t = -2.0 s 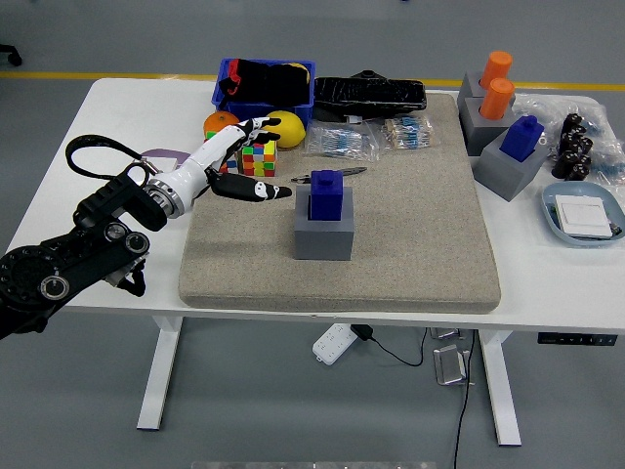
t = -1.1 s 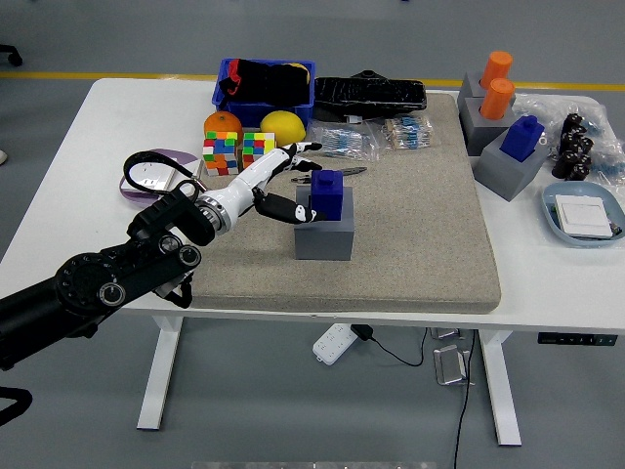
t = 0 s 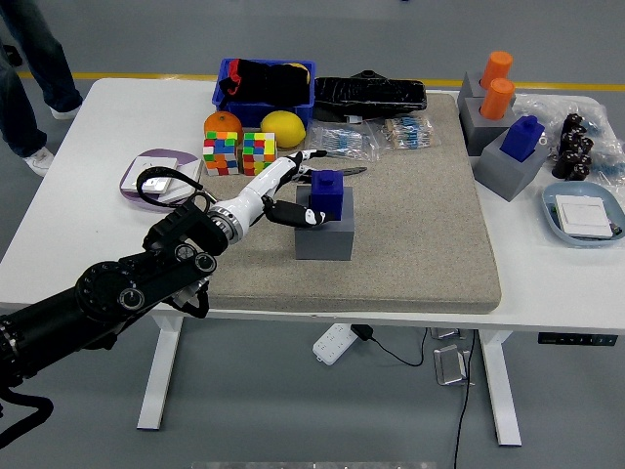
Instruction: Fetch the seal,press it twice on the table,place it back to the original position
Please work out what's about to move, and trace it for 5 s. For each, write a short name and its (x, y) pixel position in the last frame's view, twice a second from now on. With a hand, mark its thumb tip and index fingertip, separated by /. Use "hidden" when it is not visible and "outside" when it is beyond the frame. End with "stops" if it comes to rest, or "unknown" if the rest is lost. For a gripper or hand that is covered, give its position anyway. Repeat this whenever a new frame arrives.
blue block seal: (326, 194) (326, 194) (326, 192) (311, 177) (277, 152) (233, 164) (213, 191) (211, 203) (231, 185) (295, 175) (317, 185)
black and white robot hand: (333, 217)/(325, 153) (331, 212)/(323, 153) (334, 207)/(327, 151) (320, 187)/(312, 145) (287, 160)/(275, 119) (244, 172)/(227, 135) (225, 200)/(208, 165) (223, 209)/(203, 178) (242, 193)/(225, 158) (304, 186)/(297, 144) (326, 197)/(321, 156)

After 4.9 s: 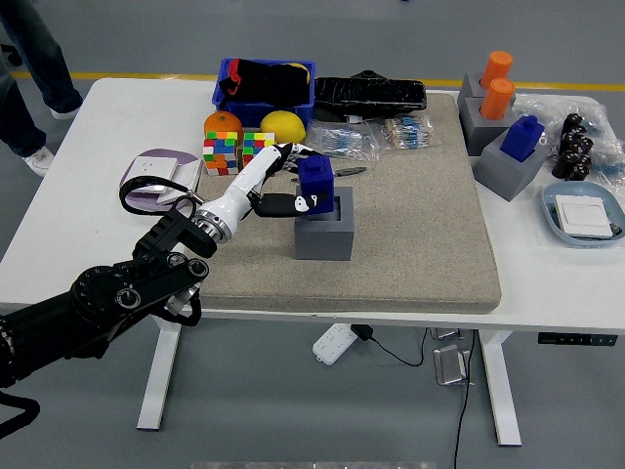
blue block seal: (316, 185) (321, 188) (326, 191) (329, 191) (329, 191) (325, 190) (323, 193) stops
black and white robot hand: (325, 196)/(320, 155) (329, 200)/(325, 159) (333, 203)/(328, 162) (336, 204)/(331, 163) (337, 203)/(332, 163) (334, 201)/(328, 160) (331, 207)/(329, 166) (330, 208)/(328, 168) (330, 211)/(329, 161) (330, 217)/(325, 152) (329, 202)/(316, 147)

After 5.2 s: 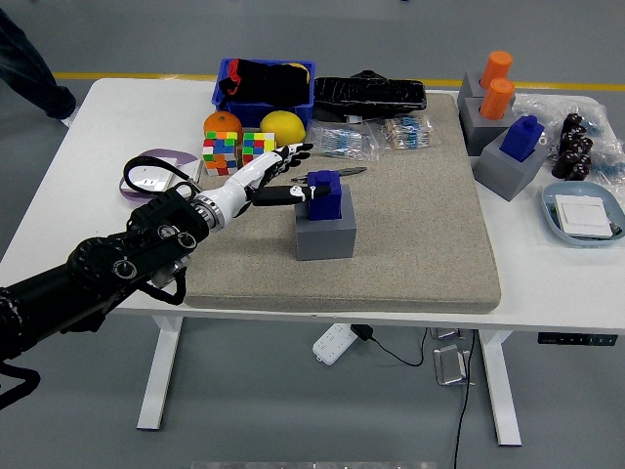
black and white robot hand: (329, 190)/(311, 147) (259, 113)/(231, 86) (174, 93)/(143, 69) (132, 88)/(96, 65) (113, 85)/(76, 62) (114, 86)/(76, 62) (115, 87)/(77, 63) (114, 85)/(75, 60) stops

